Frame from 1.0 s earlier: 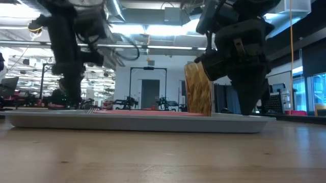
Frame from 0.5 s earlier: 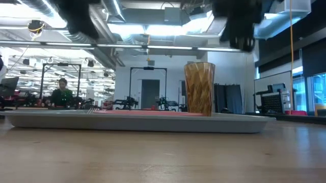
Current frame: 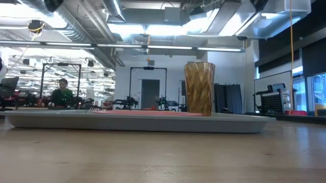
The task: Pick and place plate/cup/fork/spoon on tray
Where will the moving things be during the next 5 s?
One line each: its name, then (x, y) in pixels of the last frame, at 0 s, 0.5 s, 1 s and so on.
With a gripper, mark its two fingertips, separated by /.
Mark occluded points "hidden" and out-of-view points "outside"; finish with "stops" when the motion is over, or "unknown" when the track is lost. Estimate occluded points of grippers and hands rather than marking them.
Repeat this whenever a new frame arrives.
robot's left gripper: outside outside outside outside (77, 24)/(77, 24) (85, 46)/(85, 46) (80, 42)/(80, 42) stops
robot's right gripper: outside outside outside (268, 5)/(268, 6) (258, 28)/(258, 28) (258, 38)/(258, 38) (258, 45)/(258, 45) stops

